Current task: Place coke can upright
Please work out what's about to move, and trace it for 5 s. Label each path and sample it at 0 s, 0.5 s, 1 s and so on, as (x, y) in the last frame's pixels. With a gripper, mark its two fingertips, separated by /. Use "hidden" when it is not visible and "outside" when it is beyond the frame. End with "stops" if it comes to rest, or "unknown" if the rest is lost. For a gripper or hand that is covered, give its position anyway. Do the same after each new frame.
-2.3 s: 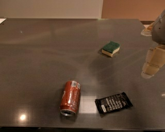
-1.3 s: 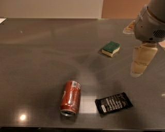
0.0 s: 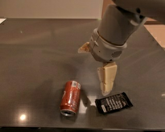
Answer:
red coke can: (71, 98) (71, 98) (71, 98) (71, 98) (71, 98) (71, 98) (71, 98) (71, 98) (71, 98) (68, 93) (65, 83)
robot gripper: (79, 51)/(105, 94) (66, 57)/(99, 96) (57, 65)/(95, 98) (49, 74)/(93, 98) (45, 81)/(94, 99) (46, 88)/(95, 104) (46, 92)/(95, 108) (52, 98)/(88, 109) (59, 102)/(81, 109) (57, 96)/(77, 105) (53, 83)/(72, 94)

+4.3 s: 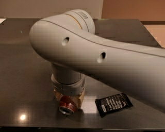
red coke can: (69, 97) (66, 86) (66, 78) (68, 72) (71, 69) (74, 66) (78, 65) (80, 64) (82, 64) (83, 64) (86, 65)
robot gripper: (58, 100)/(79, 108) (54, 87)/(74, 98) (55, 77)/(72, 89) (57, 68)/(71, 81) (61, 63)/(71, 77) (65, 59)/(73, 73) (71, 57)/(76, 71) (75, 56)/(78, 69) (78, 55)/(80, 68) (81, 55)/(82, 68) (84, 56)/(84, 68)

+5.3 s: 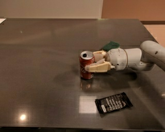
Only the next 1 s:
robot gripper: (86, 56)/(86, 68) (87, 55)/(87, 70) (87, 52)/(90, 75)

